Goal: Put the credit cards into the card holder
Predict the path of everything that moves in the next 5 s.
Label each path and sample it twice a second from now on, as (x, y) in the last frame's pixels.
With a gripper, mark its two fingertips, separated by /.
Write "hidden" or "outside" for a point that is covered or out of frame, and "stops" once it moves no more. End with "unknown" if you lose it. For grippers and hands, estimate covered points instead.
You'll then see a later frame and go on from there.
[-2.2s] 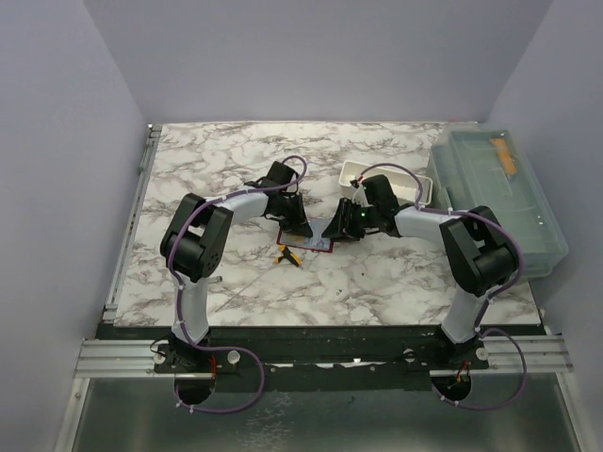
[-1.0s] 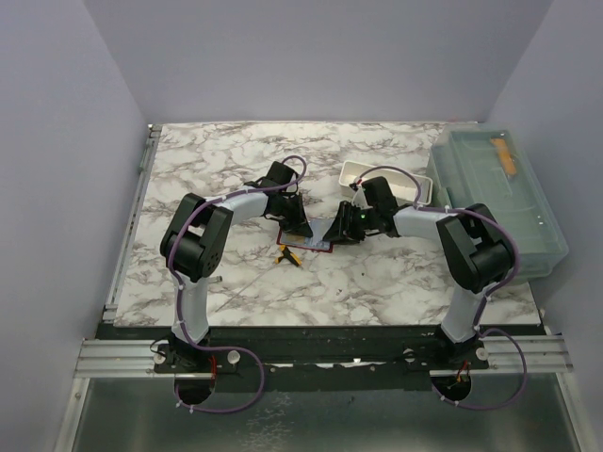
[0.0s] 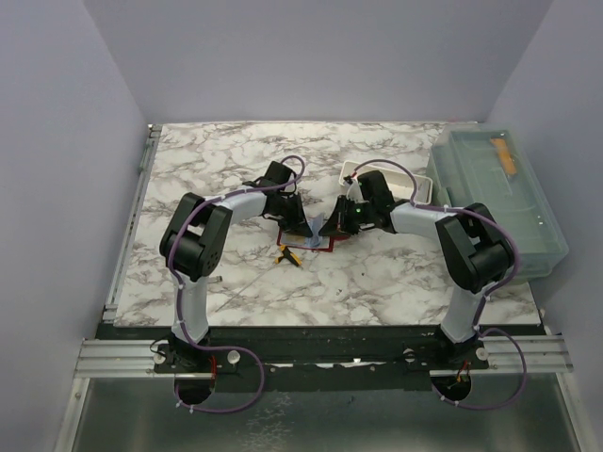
red card holder: (306, 234) (304, 234) (302, 233) (301, 233) (294, 238) (286, 243) (285, 244) stops
yellow and black T-handle hex key: (264, 273) (263, 274) (263, 274) (262, 275) (260, 281) (258, 287) stops
robot's left gripper: (310, 235)/(311, 234) (297, 227)/(306, 222) (305, 211)/(322, 201) (300, 217)/(316, 209) (305, 217)/(311, 214) (297, 225)/(299, 225) (293, 223)/(293, 223) (285, 224)/(288, 222) (245, 209)/(263, 201) (265, 236)/(274, 231) (262, 247)/(269, 244)
robot's right gripper: (320, 234)/(320, 234) (319, 232)/(319, 232) (317, 231)/(317, 231) (317, 232)/(317, 232) (314, 233)/(317, 234) (315, 233)/(326, 236) (298, 233)/(312, 235) (278, 239)/(290, 240) (264, 243)/(276, 243) (351, 187)/(365, 189) (402, 174)/(413, 176)

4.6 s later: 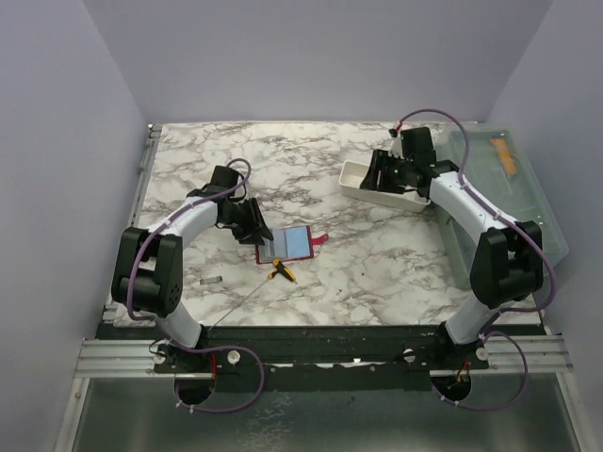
robot's left gripper: (265, 241)/(273, 237) (260, 246)/(269, 242) (265, 215)/(283, 210) (268, 223)/(285, 218) (269, 223)/(287, 218) (270, 223)/(288, 219) (272, 224)/(289, 219) (273, 225)/(290, 220) (273, 225)/(290, 221) (304, 220)/(321, 214) (334, 207)/(351, 201)
robot's right gripper: (362, 186)/(377, 189) (406, 174)/(416, 176) (418, 186)/(428, 187) (421, 193)/(430, 194) (428, 190)/(431, 190) (426, 190)/(429, 190) (414, 193)/(430, 194) (410, 194)/(433, 194) (423, 195)/(433, 194) (415, 188)/(428, 188) (405, 178)/(430, 180)

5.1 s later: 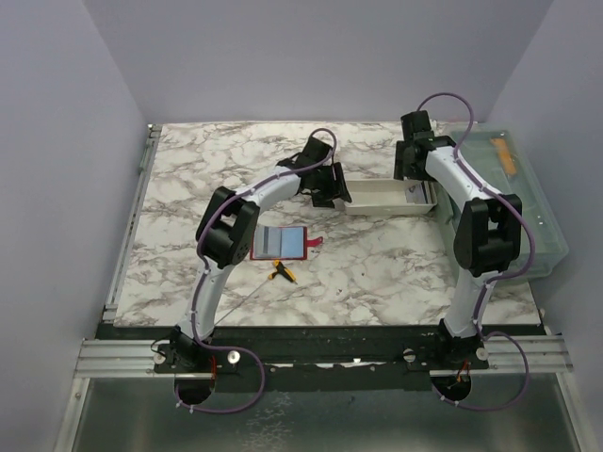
silver credit card: (416, 193) (410, 196) (405, 199) (407, 200) (410, 201) (413, 202) (414, 202) (418, 202) (414, 199) (336, 198) (303, 193)
white rectangular tray: (389, 197) (381, 198) (376, 198) (376, 198) (377, 198) (377, 199) (378, 199) (383, 199) stops
robot's left gripper: (334, 205)/(349, 200) (325, 199)/(337, 197) (313, 202)/(334, 199) (313, 202)/(334, 199) (315, 200)/(335, 197) (315, 200)/(336, 197) (316, 201)/(337, 198) (316, 201)/(337, 198) (316, 188)/(337, 184) (287, 199)/(302, 188) (291, 194)/(295, 189)
robot's right gripper: (405, 178)/(430, 180) (402, 185)/(429, 187) (399, 190)/(428, 192) (403, 203)/(426, 204) (407, 200)/(430, 201) (414, 200)/(428, 200) (418, 199)/(427, 199) (422, 197)/(423, 197) (417, 182)/(417, 182) (336, 181)/(336, 181) (300, 187)/(300, 187)

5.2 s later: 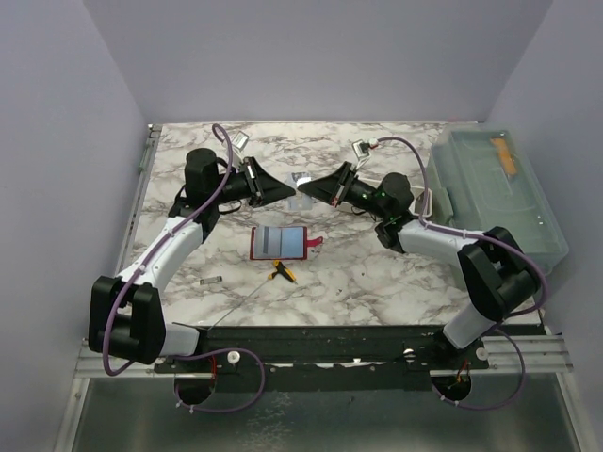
silver credit card: (300, 191) (275, 224) (272, 242) (275, 242) (279, 241) (281, 239) stops
robot's left gripper: (294, 190)/(294, 190) (273, 220)/(273, 220) (272, 238)/(272, 238) (275, 240)/(275, 240) (277, 240)/(277, 240) (280, 236)/(280, 236) (281, 236)/(281, 236) (282, 237)/(282, 237) (281, 239)/(281, 239) (283, 233)/(283, 233) (282, 234)/(282, 234)
robot's right gripper: (299, 187)/(299, 187) (298, 207)/(311, 209) (315, 239)/(323, 240) (318, 239)/(318, 239) (317, 238)/(317, 238) (317, 231)/(325, 232) (312, 232)/(320, 231) (306, 238)/(306, 238) stops

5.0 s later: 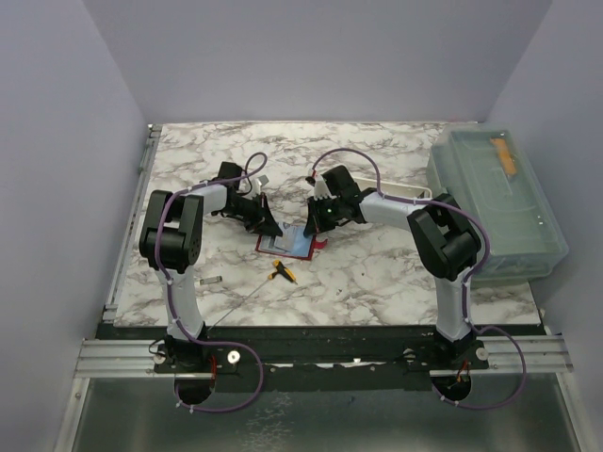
red card holder: (287, 240) (288, 240) (289, 240) (292, 243) (297, 248) stops
silver credit card: (285, 237) (285, 237) (288, 237) (292, 240) (297, 245) (295, 246) stops
robot's left gripper: (282, 234)/(282, 234) (282, 234)/(282, 234) (284, 234)/(284, 234) (288, 238)/(288, 238) (294, 244)/(294, 244) (293, 246)/(293, 246) stops
robot's right gripper: (306, 234)/(306, 234) (306, 234)/(306, 234) (305, 234)/(305, 234) (306, 233)/(307, 233) (317, 241)/(324, 240) (321, 245)/(325, 245) (316, 233)/(318, 233) (315, 230)/(321, 229) stops

